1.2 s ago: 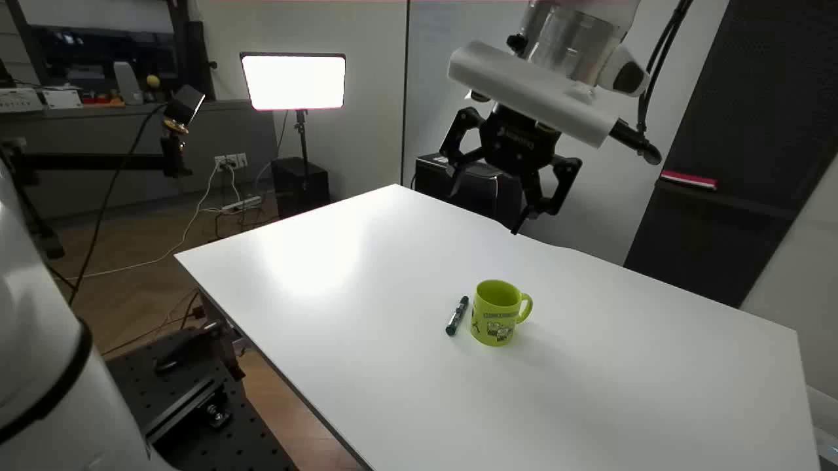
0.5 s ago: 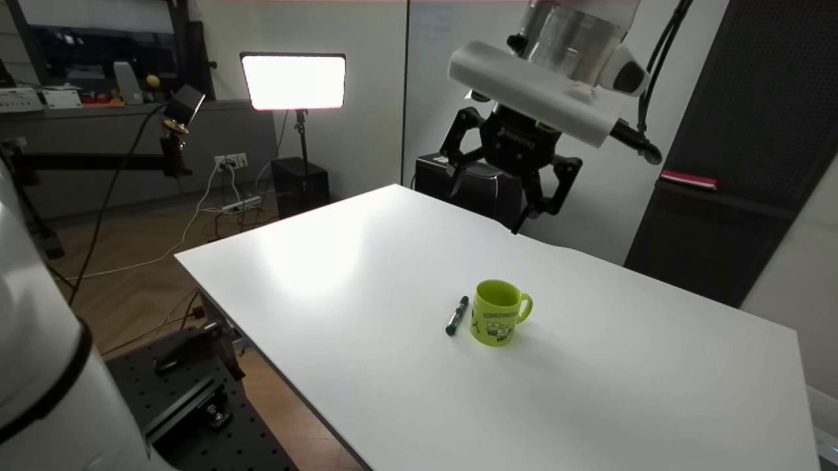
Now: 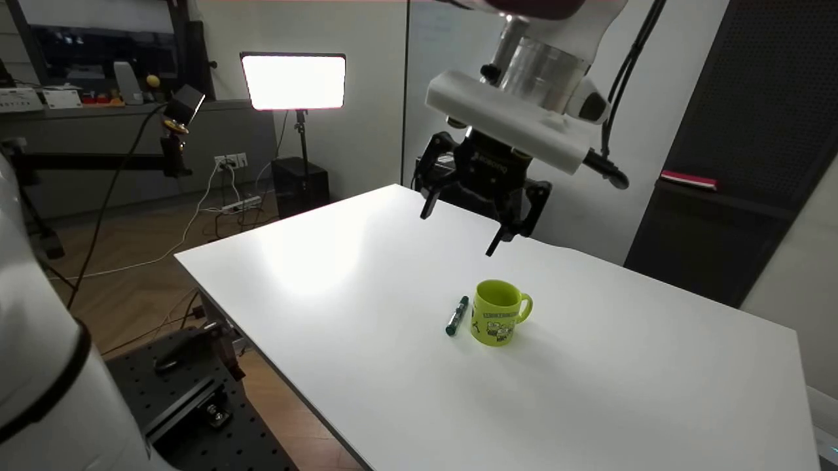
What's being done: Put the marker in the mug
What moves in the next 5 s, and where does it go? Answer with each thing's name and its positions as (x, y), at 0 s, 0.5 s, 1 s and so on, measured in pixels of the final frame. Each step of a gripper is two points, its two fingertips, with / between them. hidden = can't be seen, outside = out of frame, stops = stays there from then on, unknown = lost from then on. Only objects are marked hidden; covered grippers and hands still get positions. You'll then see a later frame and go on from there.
lime green mug: (499, 313) (499, 313) (499, 313) (501, 313) (506, 315) (511, 316) (525, 320) stops
gripper: (488, 251)/(429, 219) (437, 306)/(378, 278) (435, 323)/(383, 299) (422, 320)/(376, 304) (446, 310)/(403, 303) (468, 305)/(426, 297) (493, 316)/(452, 305) (469, 325)/(429, 311) (452, 335)/(427, 325) (450, 334)/(440, 330) (444, 324)/(434, 320)

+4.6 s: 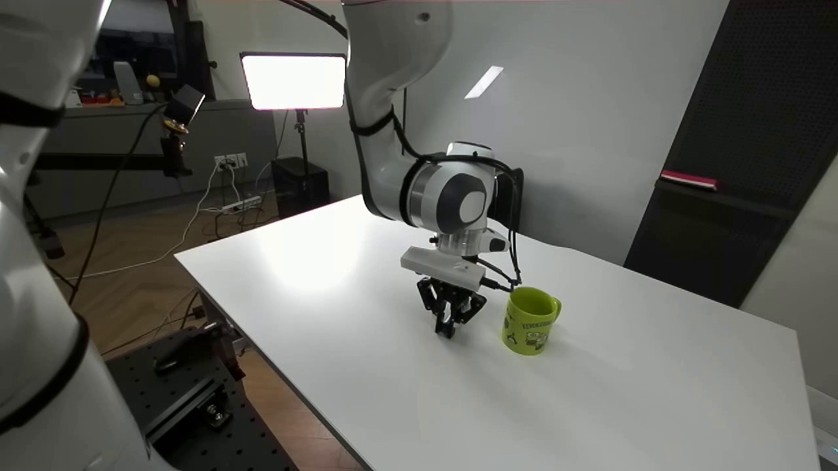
green marker: (452, 317) (453, 296) (480, 285) (509, 275) (534, 268) (526, 276) (515, 288) (518, 298) (525, 298) (531, 309) (532, 311)
gripper: (450, 334)/(440, 330) (446, 315)/(437, 311) (475, 272)/(466, 267) (509, 260)/(501, 255) (507, 272)/(502, 266) (496, 274)/(493, 268) (484, 282)/(483, 276) (488, 294)/(487, 287) (497, 292)/(497, 286) (501, 290)/(500, 278) (512, 289)/(502, 263)

